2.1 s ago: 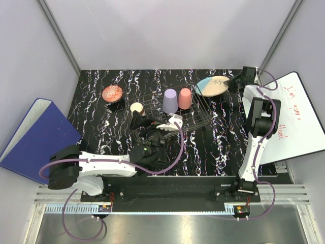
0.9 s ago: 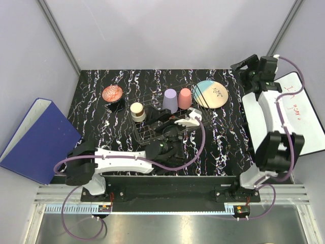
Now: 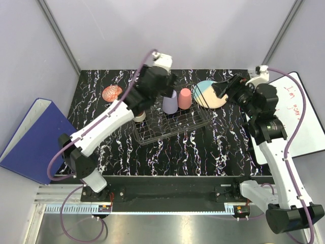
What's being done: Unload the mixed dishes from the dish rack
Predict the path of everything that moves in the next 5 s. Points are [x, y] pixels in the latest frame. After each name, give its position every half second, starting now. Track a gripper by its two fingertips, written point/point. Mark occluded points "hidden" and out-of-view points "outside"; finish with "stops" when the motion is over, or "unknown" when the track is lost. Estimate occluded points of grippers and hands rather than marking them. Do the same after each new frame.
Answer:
wire dish rack: [170, 114] [170, 114] [170, 114] [170, 114] [169, 111] [166, 106] stops
cream cup with brown band: [138, 112] [138, 112] [138, 112] hidden hidden [140, 97] stops
robot's left gripper: [150, 81]/[169, 86] [135, 106]/[153, 106] [122, 113]/[141, 108] [123, 120]/[141, 115] [126, 125]/[143, 120] [125, 125]/[141, 120] [122, 117]/[139, 111] [122, 111]/[140, 106] [122, 111]/[140, 107] [121, 113]/[139, 109] [121, 115]/[139, 111]
robot's right gripper: [213, 84]/[225, 89] [210, 100]/[224, 104] [205, 103]/[219, 106] [204, 105]/[212, 106] [205, 109]/[205, 109] [205, 112]/[205, 112] [199, 104]/[214, 107] [193, 75]/[208, 78] [184, 84]/[198, 86] [164, 85]/[179, 83] [165, 91]/[179, 89]

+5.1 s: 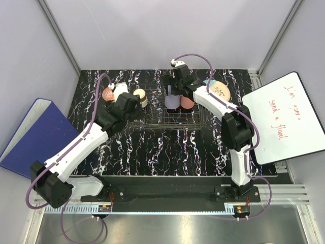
purple cup: [172, 97] [172, 96] [175, 78] [172, 91] [174, 90] [167, 95] [158, 92] [119, 94] [104, 112] [101, 115] [104, 113]
robot's left gripper: [121, 115]/[139, 111] [120, 115]/[139, 111] [126, 108]/[143, 103] [157, 99]/[165, 102] [157, 99]/[164, 102] [164, 99]/[168, 102] [159, 96]/[160, 96] [104, 103]/[104, 102] [110, 112]/[111, 112] [108, 115]/[109, 114] [105, 115]/[113, 110]
robot's right gripper: [165, 92]/[179, 90] [168, 91]/[179, 90] [178, 73]/[189, 74] [180, 88]/[185, 91] [186, 87]/[191, 88] [176, 93]/[181, 94] [179, 98]/[188, 99] [197, 107]/[210, 110] [200, 116]/[213, 119] [198, 118]/[211, 121] [197, 117]/[211, 121]

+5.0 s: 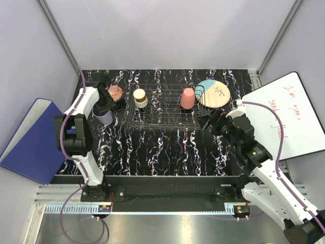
pink cup: [187, 98] [187, 98] [187, 98] [187, 98] [187, 98] [186, 99] [184, 97] [176, 104] [170, 107] [173, 103] [170, 100]
robot's left gripper: [105, 115]/[113, 111] [96, 79]/[111, 68] [118, 99]/[136, 93] [114, 102]/[132, 97] [114, 106]/[133, 101] [117, 105]/[135, 101] [149, 97]/[159, 98] [161, 98]/[168, 100] [163, 101]/[169, 103] [152, 98]/[161, 101] [153, 100]/[162, 104]
robot's right gripper: [197, 117]/[211, 121] [194, 115]/[208, 118] [183, 88]/[200, 90] [181, 92]/[197, 91] [184, 95]/[192, 95] [186, 90]/[197, 91] [188, 93]/[190, 98] [178, 100]/[178, 101] [170, 103]/[171, 103] [176, 97]/[181, 97] [174, 93]/[180, 93]

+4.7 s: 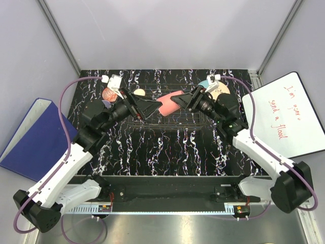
pink cup: [171, 103] [169, 99] [162, 95] [136, 88] [115, 83] [100, 103] [101, 105] [103, 108] [104, 110] hidden hidden
robot's left gripper: [153, 98]/[162, 102] [153, 100]/[162, 104] [158, 100]/[166, 103] [165, 105]/[165, 105] [113, 90]/[113, 90] [102, 99]/[103, 99] [107, 101]/[107, 101] [105, 108]/[113, 103] [105, 84]/[121, 74] [108, 106]/[124, 99] [108, 113]/[125, 106]
robot's right gripper: [172, 97]/[178, 98] [176, 92]/[181, 93] [172, 93]/[174, 94] [168, 94]/[168, 95] [187, 96]/[201, 102] [191, 108]/[206, 113] [191, 113]/[206, 117] [191, 114]/[206, 118] [182, 106]/[199, 107] [148, 92]/[164, 88] [138, 94]/[152, 89]

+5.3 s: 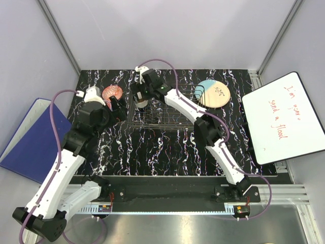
cream cup with brown band: [140, 98] [139, 99] [141, 92] [149, 82] [178, 94] [170, 96] [157, 102] [140, 105] [114, 121] [109, 139] [115, 136]
robot's left gripper: [109, 115]/[126, 109] [110, 116]/[127, 110] [110, 117]/[127, 111] [112, 113]/[129, 107] [146, 102]/[153, 99] [157, 102]/[157, 102] [161, 104]/[161, 104] [150, 104]/[151, 104] [115, 131]/[117, 131] [119, 141]/[120, 141] [121, 136]/[122, 136]
robot's right gripper: [134, 100]/[147, 94] [135, 100]/[145, 96] [136, 100]/[145, 96] [149, 82]/[160, 79] [181, 94]/[183, 98] [177, 95]/[176, 99] [165, 102]/[164, 105] [171, 98]/[177, 99] [186, 106]/[199, 108] [187, 114]/[201, 116] [188, 118]/[202, 119]

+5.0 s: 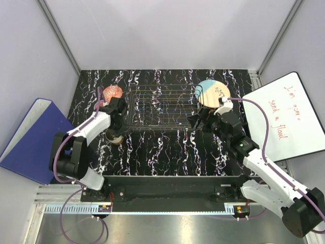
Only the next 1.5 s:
robot's left gripper: [121, 136]/[122, 136] [118, 134]/[123, 132] [113, 126]/[126, 123] [126, 128]/[146, 131]
robot's right gripper: [188, 118]/[202, 119] [186, 118]/[200, 119] [187, 118]/[201, 119] [193, 121]/[209, 121]

